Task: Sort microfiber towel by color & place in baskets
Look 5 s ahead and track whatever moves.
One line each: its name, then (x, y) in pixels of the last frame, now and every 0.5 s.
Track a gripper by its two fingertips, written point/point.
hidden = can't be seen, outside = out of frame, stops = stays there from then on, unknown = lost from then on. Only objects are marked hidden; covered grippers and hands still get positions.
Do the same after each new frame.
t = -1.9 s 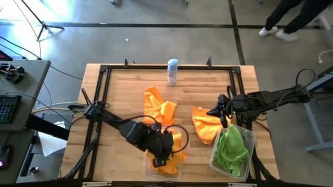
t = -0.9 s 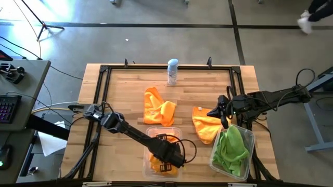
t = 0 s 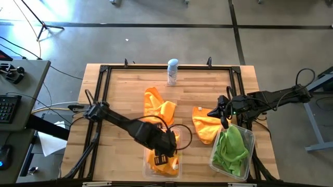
orange microfiber towel: (210, 123) (210, 123) (210, 123) (210, 123) (210, 123) (210, 123) (208, 123) (200, 120) (191, 112) (177, 120) (160, 154)
robot's left gripper: (164, 142)/(165, 148) (160, 131)/(161, 138) (154, 118)/(155, 125) (135, 110)/(136, 116) (130, 109)/(130, 114) (130, 109)/(130, 114) (130, 108)/(130, 113) (129, 108)/(131, 113) (129, 108)/(131, 113) (130, 110)/(132, 114) (132, 113)/(134, 118)
robot's right gripper: (207, 115)/(207, 115) (204, 111)/(204, 111) (194, 106)/(194, 106) (198, 110)/(201, 107) (205, 119)/(213, 114) (206, 127)/(214, 123) (204, 123)/(210, 120) (201, 117)/(201, 117) (199, 108)/(199, 108) (185, 119)/(185, 119) (167, 145)/(167, 145)

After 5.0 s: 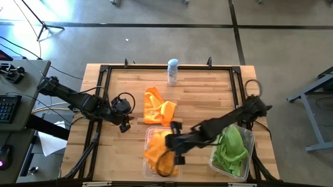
orange microfiber towel: (158, 109) (158, 109) (158, 109) (158, 109) (158, 109) (158, 109) (158, 109) (159, 109) (157, 106) (155, 102) (159, 108)
robot's left gripper: (132, 113)/(134, 118) (132, 117)/(134, 121) (133, 116)/(134, 121) (132, 117)/(134, 121) (134, 118)/(136, 123) (140, 113)/(142, 117) (153, 103)/(154, 107) (158, 102)/(158, 108) (157, 106)/(157, 110) (151, 99)/(151, 99) (155, 103)/(155, 103)
robot's right gripper: (167, 145)/(167, 145) (166, 150)/(166, 150) (166, 154)/(166, 150) (168, 154)/(167, 147) (185, 142)/(185, 141) (196, 127)/(196, 127) (194, 110)/(195, 110) (194, 99)/(194, 99) (195, 95)/(195, 95) (197, 96)/(197, 96) (204, 104)/(204, 104)

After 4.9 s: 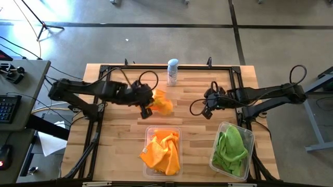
orange microfiber towel: (157, 102) (164, 130) (164, 144) (166, 149) stops
robot's left gripper: (153, 100)/(153, 100) (161, 129)/(161, 129) (160, 144)/(160, 144) (166, 149)/(166, 149) (166, 148)/(166, 150) (164, 146)/(165, 152) (165, 135)/(165, 141) (150, 125)/(150, 125) (138, 115)/(138, 115) (131, 114)/(131, 114) (130, 115)/(130, 115)
robot's right gripper: (203, 103)/(203, 103) (204, 110)/(204, 110) (204, 116)/(204, 116) (204, 118)/(204, 118) (204, 118)/(204, 118) (204, 118)/(204, 118) (205, 118)/(205, 118) (204, 116)/(204, 116) (203, 113)/(203, 113) (203, 108)/(203, 108) (203, 106)/(203, 106)

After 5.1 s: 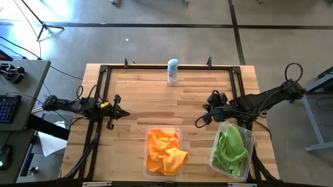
green microfiber towel: (230, 151) (230, 151) (230, 151) (230, 151) (230, 151) (231, 152) (233, 155) (232, 158) stops
robot's right gripper: (203, 106)/(203, 106) (203, 106)/(203, 106) (205, 106)/(205, 106) (204, 105)/(204, 105) (204, 106)/(204, 106) (207, 102)/(207, 102) (207, 116)/(207, 116) (207, 112)/(207, 112) (211, 107)/(211, 107) stops

